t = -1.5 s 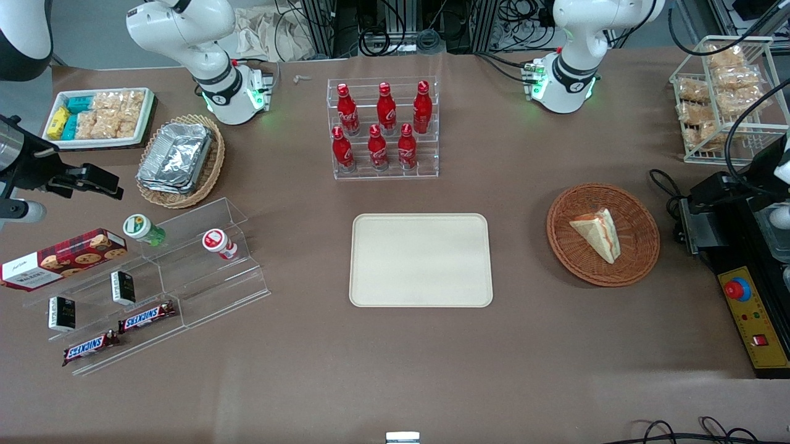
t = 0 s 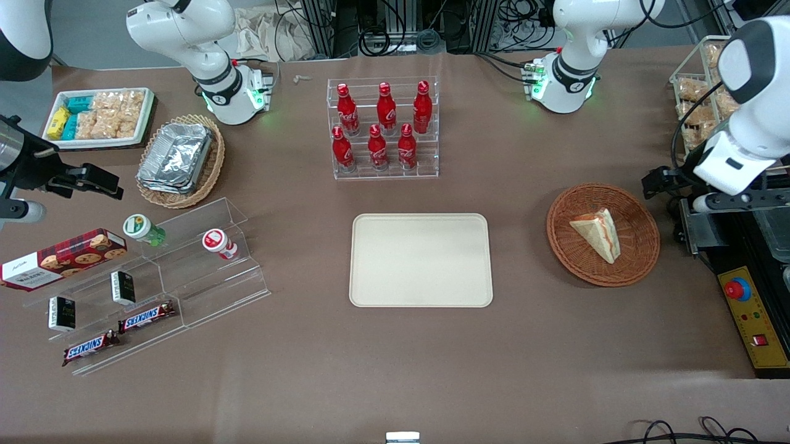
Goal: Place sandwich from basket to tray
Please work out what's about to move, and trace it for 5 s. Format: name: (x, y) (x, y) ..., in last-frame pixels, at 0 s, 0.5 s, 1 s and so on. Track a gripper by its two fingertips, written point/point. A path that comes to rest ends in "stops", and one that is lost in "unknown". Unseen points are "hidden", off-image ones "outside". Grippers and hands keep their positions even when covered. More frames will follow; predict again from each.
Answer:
triangular sandwich: (599, 233) (599, 233) (599, 233) (599, 233) (598, 233) (597, 235) (617, 226) (639, 221) (635, 228) (595, 242) (528, 255)
gripper: (646, 196)/(690, 193) (624, 211)/(659, 202) (604, 222)/(635, 210) (596, 227)/(626, 214) (585, 231)/(613, 217) (588, 229)/(600, 223) (614, 218)/(620, 215) (642, 210)/(648, 206) (636, 215)/(642, 212) (587, 229)/(594, 228) (520, 233)/(527, 233)

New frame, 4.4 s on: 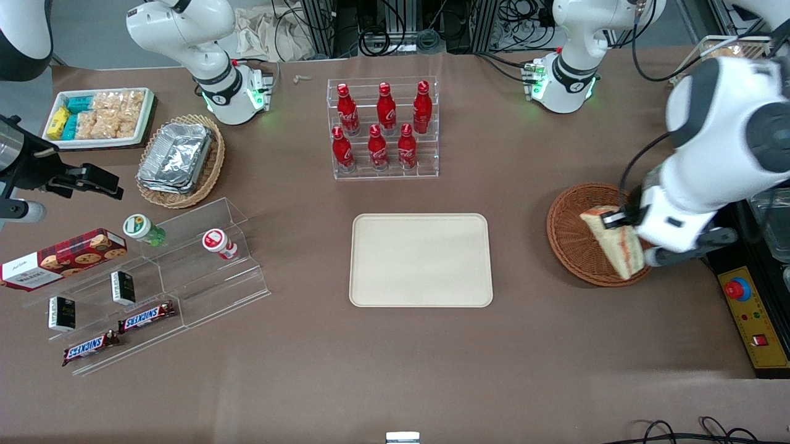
triangular sandwich: (616, 238) (540, 253) (496, 261) (482, 262) (469, 263) stops
gripper: (609, 227)/(616, 224) (533, 233)/(540, 232) (488, 246)/(495, 246) (464, 248)/(470, 249) (465, 249)/(474, 250) (469, 249)/(501, 253) (520, 239)/(563, 242) (587, 220)/(636, 227) (640, 221)/(693, 221) (658, 219)/(711, 216) (665, 219)/(718, 216)

